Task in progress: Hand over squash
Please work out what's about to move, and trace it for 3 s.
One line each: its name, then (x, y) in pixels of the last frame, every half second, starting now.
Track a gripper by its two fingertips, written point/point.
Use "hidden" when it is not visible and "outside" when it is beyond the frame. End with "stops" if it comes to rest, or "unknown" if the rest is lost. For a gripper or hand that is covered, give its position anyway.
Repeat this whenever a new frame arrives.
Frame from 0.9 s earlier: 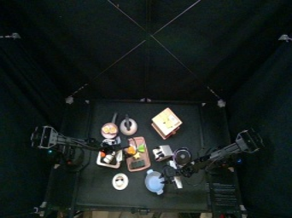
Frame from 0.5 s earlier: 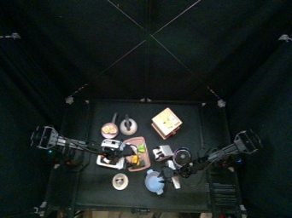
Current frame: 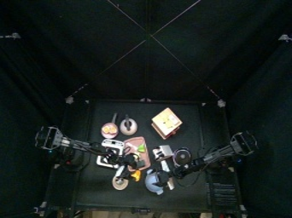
orange toy squash: (136, 175) (138, 178) (138, 179) (140, 180) (141, 183) stops
robot's left gripper: (138, 172)/(133, 181) (140, 175)/(134, 184) (141, 176)/(135, 185) (142, 177)/(136, 186) (144, 179)/(137, 188) stops
robot's right gripper: (154, 185)/(150, 174) (151, 185)/(147, 173) (150, 185)/(147, 173) (150, 184)/(146, 172) (146, 187)/(142, 176) (144, 190)/(139, 179) (143, 190)/(139, 181)

